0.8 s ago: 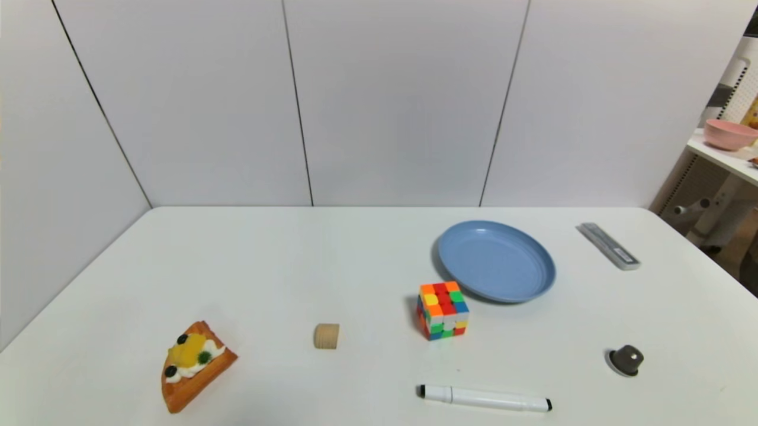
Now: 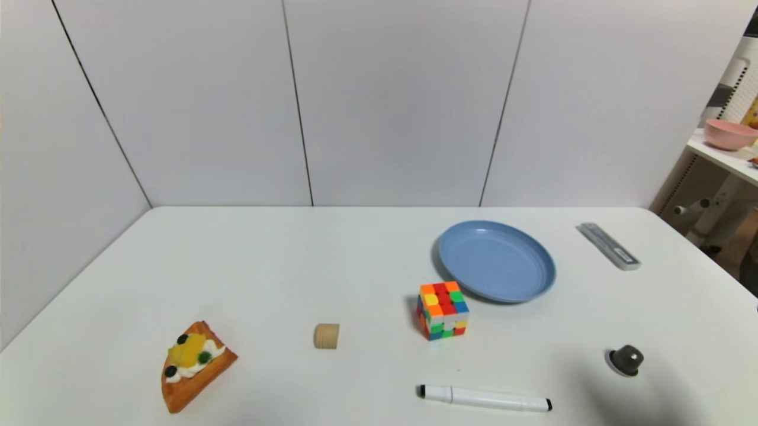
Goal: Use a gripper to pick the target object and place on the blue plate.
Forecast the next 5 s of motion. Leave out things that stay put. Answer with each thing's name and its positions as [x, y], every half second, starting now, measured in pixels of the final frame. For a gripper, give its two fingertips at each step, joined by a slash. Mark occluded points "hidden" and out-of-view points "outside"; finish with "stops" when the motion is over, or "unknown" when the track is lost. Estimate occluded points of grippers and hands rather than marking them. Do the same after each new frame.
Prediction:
flat gray rectangular case: [609, 245] [609, 245] [609, 245] [609, 245] [609, 245] [609, 245] [609, 245] [610, 245] [607, 242] [589, 233] [572, 223]
robot's right gripper: outside [680, 179]/outside [632, 205]/[700, 201] [608, 237]/[663, 227] [591, 234]/[643, 228] [590, 232]/[642, 230] [592, 236]/[644, 234] [594, 240]/[640, 237] [607, 243]/[622, 242] [608, 241]/[624, 240] [595, 215]/[611, 213]

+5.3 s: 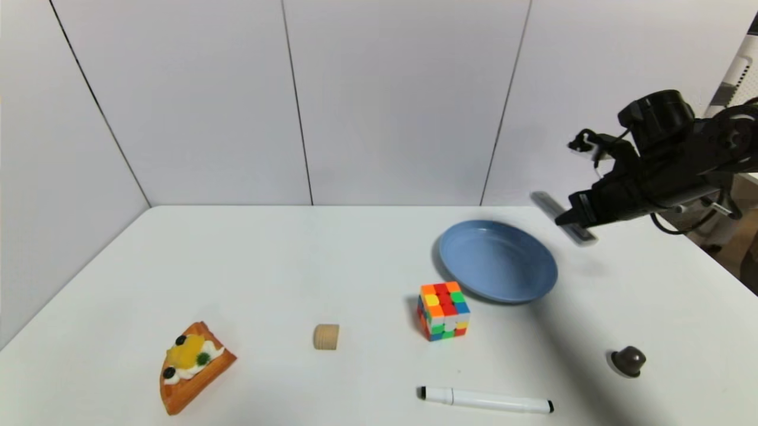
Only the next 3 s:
flat gray rectangular case: [563, 218] [515, 239] [502, 251] [493, 269] stops
robot's right gripper: [560, 217]/[574, 214] [508, 242]/[521, 236] [496, 250]/[515, 241] [503, 245]/[538, 230] [621, 278]/[682, 257] [734, 387]/outside outside

